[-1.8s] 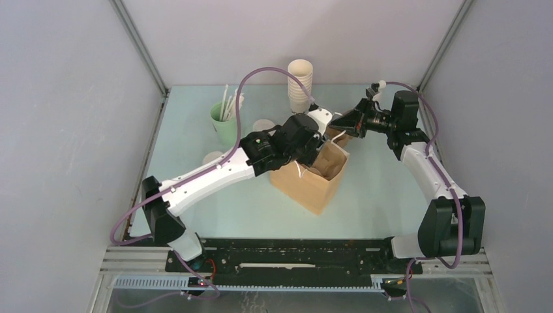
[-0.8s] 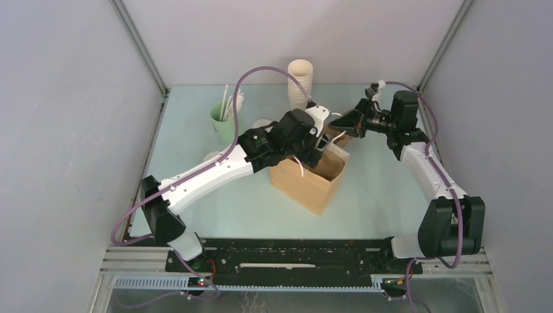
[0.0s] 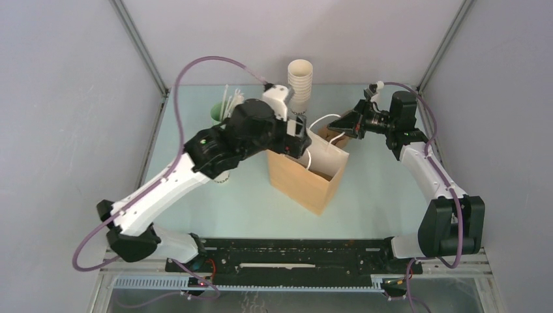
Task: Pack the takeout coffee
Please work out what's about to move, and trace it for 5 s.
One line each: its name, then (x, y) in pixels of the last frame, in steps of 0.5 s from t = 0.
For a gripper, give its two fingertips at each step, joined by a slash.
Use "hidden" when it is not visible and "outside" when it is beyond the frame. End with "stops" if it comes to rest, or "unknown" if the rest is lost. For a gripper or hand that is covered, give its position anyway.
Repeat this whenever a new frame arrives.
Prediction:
brown paper bag: (308, 172) (308, 172) (308, 172) (303, 173) (298, 171) (298, 153) (302, 160) (303, 165) (308, 150) (303, 165) (305, 166)
brown pulp cup carrier: (312, 178) (312, 178) (312, 178) (303, 181) (296, 180) (296, 164) (304, 170) (301, 173) (315, 161) (310, 174) (313, 167)
robot's left gripper: (283, 130)/(309, 140) (290, 147)/(312, 147) (313, 149)/(316, 148) (283, 118)/(283, 118) (275, 149)/(275, 149) (266, 141)/(266, 141) (267, 128)/(267, 128) (269, 150)/(269, 150) (266, 150)/(266, 150) (267, 161)/(267, 161) (271, 191)/(271, 191)
robot's right gripper: (328, 126)/(328, 127) (327, 128)/(327, 128) (328, 127)/(328, 128) (339, 114)/(339, 114) (321, 144)/(321, 144) (328, 136)/(328, 136) (325, 125)/(325, 125) (325, 138)/(325, 138) (323, 110)/(323, 110) (311, 133)/(311, 133) (303, 126)/(303, 126)

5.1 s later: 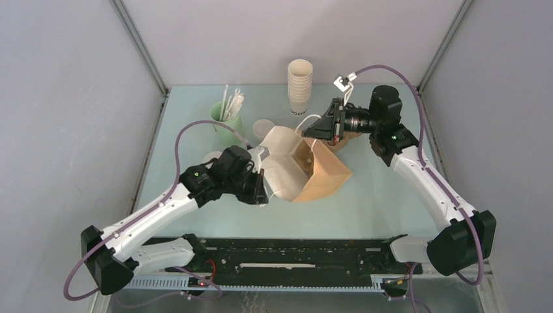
brown paper bag: (305, 166) (304, 162) (308, 164) (314, 169) (317, 170) stops
brown pulp cup carrier: (314, 165) (312, 166) (313, 172) (313, 179) (314, 182) (314, 177) stops
robot's left gripper: (267, 200)/(267, 200) (264, 184)/(264, 184) (270, 166)/(270, 166) (273, 155)/(273, 155) (275, 144)/(275, 144) (269, 139)/(278, 141) (211, 138)/(239, 133) (201, 162)/(226, 153) (202, 161)/(227, 154) stops
robot's right gripper: (302, 133)/(302, 133) (313, 135)/(313, 135) (331, 123)/(331, 123) (351, 135)/(351, 135) (355, 140)/(355, 140) (351, 141)/(351, 141) (346, 141)/(347, 142) (344, 145)/(346, 146) stops

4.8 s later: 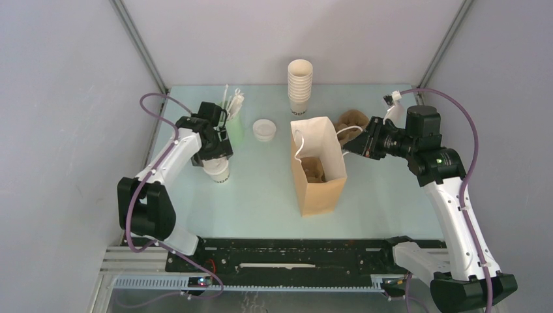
brown paper bag: (318, 167) (318, 167) (318, 167) (318, 167) (318, 167) (318, 167) (311, 177) (304, 188) (299, 198) (300, 200) (301, 195)
white lidded coffee cup: (217, 168) (217, 168) (217, 168) (217, 168) (215, 166) (220, 171) (217, 177) (214, 184) (212, 189) (218, 189) (231, 185)
robot's left gripper: (203, 165)/(225, 158) (203, 164)/(225, 157) (203, 163)/(225, 157) (204, 162)/(224, 157) (202, 162)/(222, 156) (206, 166)/(227, 161) (202, 169)/(224, 165) (190, 183)/(212, 180) (188, 188)/(210, 185) (194, 190)/(215, 188) (204, 183)/(220, 183)
robot's right gripper: (343, 147)/(345, 147) (342, 147)/(344, 147) (341, 147)/(345, 148) (340, 145)/(347, 147) (342, 142)/(349, 144) (343, 141)/(349, 143) (342, 136)/(342, 136) (301, 145)/(301, 145) (301, 178)/(301, 178) (309, 186)/(309, 186) (301, 172)/(301, 172)

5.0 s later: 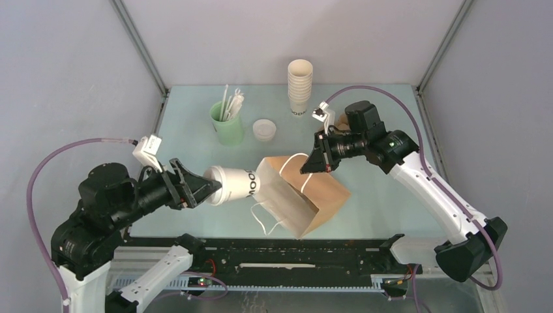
brown paper bag: (302, 195) (302, 189) (304, 183) (308, 178) (297, 177) (298, 178) (296, 178) (304, 180) (304, 182) (306, 183) (301, 181)
white lidded coffee cup: (232, 185) (259, 181) (276, 181) (287, 176) (264, 159) (286, 152) (286, 167) (286, 167) (295, 167) (295, 174) (288, 172)
robot's left gripper: (205, 182)/(221, 182) (232, 181)/(246, 180) (251, 180)/(271, 177) (264, 173)/(287, 171) (236, 156)/(258, 150) (263, 145)/(287, 146) (269, 158)/(292, 160) (263, 155)/(287, 158) (274, 158)/(294, 161) (274, 164)/(294, 166) (273, 163)/(294, 164)
robot's right gripper: (301, 171)/(301, 171) (303, 159)/(303, 159) (309, 149)/(309, 149) (305, 149)/(305, 149) (303, 149)/(303, 149) (303, 151)/(303, 151) (303, 148)/(303, 148) (303, 145)/(303, 145) (305, 147)/(305, 147) (304, 147)/(304, 147) (300, 138)/(300, 138)

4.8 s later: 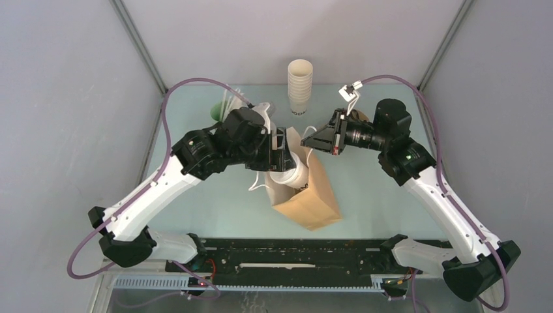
brown paper bag: (302, 182) (298, 180) (295, 178) (292, 176) (291, 180) (289, 183) (298, 179) (307, 184) (307, 178) stops
white lidded coffee cup: (289, 171) (284, 174) (279, 177) (274, 181) hidden hidden hidden (288, 187) hidden hidden hidden
robot's left gripper: (272, 163)/(294, 165) (265, 162)/(288, 163) (266, 168)/(288, 169) (260, 177)/(280, 178) (265, 184)/(284, 184) (267, 187)/(285, 186) (281, 184)/(296, 183) (275, 185)/(290, 184) (279, 184)/(292, 184) (289, 183)/(301, 182) (294, 178)/(306, 177)
robot's right gripper: (302, 142)/(302, 142) (295, 131)/(295, 131) (293, 147)/(293, 147) (278, 140)/(278, 140) (279, 141)/(279, 141) (279, 172)/(279, 172) (275, 135)/(275, 135) (287, 173)/(287, 173) (276, 161)/(276, 161) (286, 154)/(286, 154) (281, 145)/(281, 145)

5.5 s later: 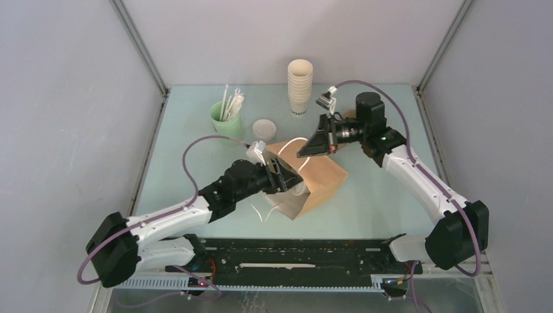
brown paper bag: (303, 177) (315, 175) (317, 175) (323, 180) (326, 182) (328, 183) (328, 181) (327, 176) (309, 174) (297, 172) (304, 169)
white lidded coffee cup: (299, 182) (306, 181) (309, 177) (312, 179) (316, 182) (322, 185) (323, 184) (320, 180) (292, 174) (271, 163) (277, 143)
robot's left gripper: (288, 180)/(301, 178) (296, 181)/(309, 179) (298, 177)/(312, 175) (300, 178)/(315, 177) (303, 179)/(317, 179) (315, 182)/(330, 183) (314, 183)/(330, 183) (308, 179)/(324, 178) (267, 175)/(283, 173) (244, 162)/(263, 161) (255, 137)/(278, 139)
robot's right gripper: (298, 154)/(298, 154) (308, 155)/(308, 155) (307, 151)/(307, 151) (304, 152)/(304, 152) (322, 156)/(322, 156) (324, 156)/(324, 156) (324, 150)/(324, 150) (319, 147)/(319, 147) (292, 150)/(292, 150) (296, 138)/(296, 138) (318, 148)/(318, 148)

